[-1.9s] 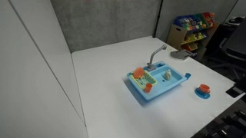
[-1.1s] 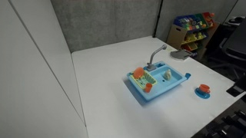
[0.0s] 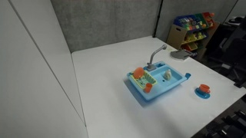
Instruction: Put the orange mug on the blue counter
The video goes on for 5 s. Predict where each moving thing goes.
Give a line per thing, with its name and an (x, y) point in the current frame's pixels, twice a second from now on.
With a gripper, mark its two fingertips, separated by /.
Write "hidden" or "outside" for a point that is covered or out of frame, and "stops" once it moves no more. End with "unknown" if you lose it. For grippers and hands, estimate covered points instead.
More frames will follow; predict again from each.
gripper: (240, 67)/(224, 74) (239, 55)/(221, 58) (238, 53)/(218, 53) (231, 56)/(213, 55) (225, 63)/(207, 62) (224, 66)/(206, 65) (223, 66)/(206, 65) (222, 69)/(206, 68) (216, 74)/(201, 73) (215, 80)/(201, 79) (213, 81)/(200, 82)

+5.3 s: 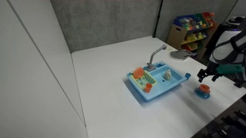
orange mug: (204, 89) (204, 89) (204, 89) (204, 89) (205, 89) (206, 89) (207, 88) (207, 85) (209, 81) (210, 77) (212, 76)
gripper: (213, 81)/(200, 82) (211, 84)/(199, 85) (208, 86)/(197, 88) (207, 88)/(197, 90) (204, 89)/(199, 90) (203, 89)/(202, 89) (204, 88)/(203, 88) (205, 85)/(204, 85) (206, 81)/(205, 82) (208, 77)/(207, 78) (210, 76)/(209, 76)

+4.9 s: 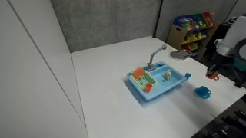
orange mug: (212, 76) (211, 76) (203, 75) (195, 74) (188, 74) (184, 75) (180, 77) (177, 78) (174, 79) (170, 81) (167, 82)
gripper: (210, 76)/(209, 76) (209, 76)/(208, 76) (202, 75)/(202, 76) (192, 75)/(192, 75) (187, 76)/(187, 76) (185, 76)/(185, 77) (179, 80)/(179, 81) (178, 80)/(179, 81) (174, 82)/(174, 82) (170, 84)/(171, 85) (168, 84)/(168, 85)

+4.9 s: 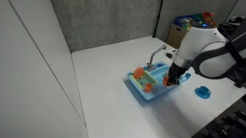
orange mug: (168, 82) (165, 82) (164, 83) (163, 84) (162, 84) stops
gripper: (168, 84)/(169, 85) (166, 84)/(166, 85) (164, 85)/(164, 86) (164, 86)/(164, 87) (162, 86)/(163, 87) (161, 85)/(162, 89) (160, 79)/(162, 89) (164, 74)/(164, 84) (175, 69)/(172, 77) (189, 64)/(183, 70) (208, 62)/(200, 67)

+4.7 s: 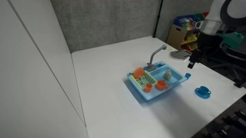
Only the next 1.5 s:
gripper: (197, 63)/(190, 68) (219, 61)/(210, 66) (244, 53)/(233, 58) outside

